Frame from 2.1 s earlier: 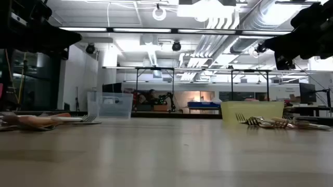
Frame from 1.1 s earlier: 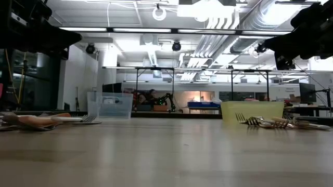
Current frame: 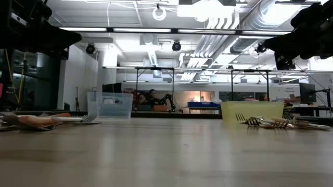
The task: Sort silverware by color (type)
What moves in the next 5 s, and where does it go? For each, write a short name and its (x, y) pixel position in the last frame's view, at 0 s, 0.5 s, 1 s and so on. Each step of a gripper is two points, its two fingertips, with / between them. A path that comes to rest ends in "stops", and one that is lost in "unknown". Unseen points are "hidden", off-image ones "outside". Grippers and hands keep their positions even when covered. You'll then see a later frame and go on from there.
robot's right gripper: (263, 46)/(263, 46) (263, 46)/(263, 46) (263, 46)/(263, 46) (263, 46)/(263, 46) (263, 46)/(263, 46) (263, 46)/(263, 46) (263, 46)/(263, 46) (268, 4)/(268, 4) (268, 5)/(268, 5) (261, 14)/(261, 14) (241, 6)/(241, 6)

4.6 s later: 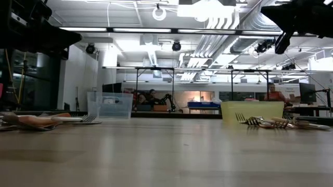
robot's left gripper: (81, 39)/(81, 39) (81, 39)/(81, 39) (81, 39)/(81, 39) outside outside outside outside outside stops
robot's right gripper: (259, 12)/(259, 12) outside (230, 0)/(230, 0) (228, 2)/(228, 2) (228, 1)/(228, 1) outside (236, 33)/(236, 33) (274, 75)/(281, 76) (275, 104)/(290, 105) (271, 116)/(281, 116) (271, 119)/(279, 118)

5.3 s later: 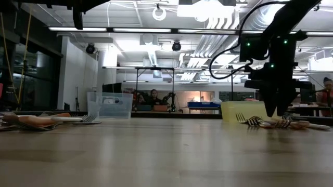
pink-handled fork: (289, 122) (289, 122) (289, 121) (274, 99) (234, 49) (203, 17) (191, 6) (185, 2) (170, 3) (145, 3) (124, 11)
robot's left gripper: outside outside outside outside outside (147, 5)/outside (179, 2)/outside (187, 0)/outside (182, 5)/(182, 4) outside outside
robot's right gripper: (271, 115)/(279, 115) (274, 119)/(283, 118) (275, 125)/(280, 124) (273, 104)/(274, 104) (216, 36)/(217, 37) (189, 2)/(189, 4) outside outside outside outside outside

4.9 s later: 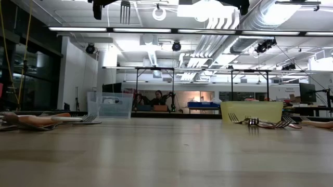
pink-handled fork: (125, 3) (119, 44) (113, 81) (108, 104) (108, 112) stops
robot's left gripper: outside (123, 41)/(123, 41) (116, 87)/(116, 87) (111, 106)/(111, 106) (108, 105)/(114, 105) (111, 71)/(119, 67) outside outside outside stops
robot's right gripper: outside outside/(215, 3) outside/(216, 4) outside/(216, 8) outside/(217, 8) outside/(216, 6) outside/(210, 5) outside/(208, 8) (249, 65)/(260, 70) (259, 105)/(277, 107) (257, 116)/(274, 117)

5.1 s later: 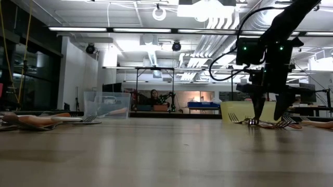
beige-handled fork: (273, 123) (273, 123) (284, 122) (279, 115) (262, 95) (237, 65) (208, 21) (196, 4) (190, 1) (181, 1) (178, 1)
robot's right gripper: (258, 118)/(274, 119) (261, 126)/(276, 126) (268, 125)/(271, 125) (260, 110)/(263, 110) (249, 81)/(251, 82) (227, 60)/(229, 61) (200, 4)/(201, 6) outside outside outside outside

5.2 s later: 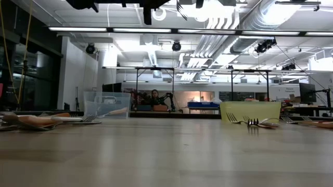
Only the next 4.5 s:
beige-handled fork: (178, 1) (166, 4) (133, 1) (122, 11) (118, 45) (111, 86) (108, 103) (106, 109) stops
robot's left gripper: outside outside outside outside (121, 46)/(122, 46) (113, 94)/(113, 94) (106, 110)/(107, 110) (104, 109)/(109, 109) (108, 85)/(115, 82) outside

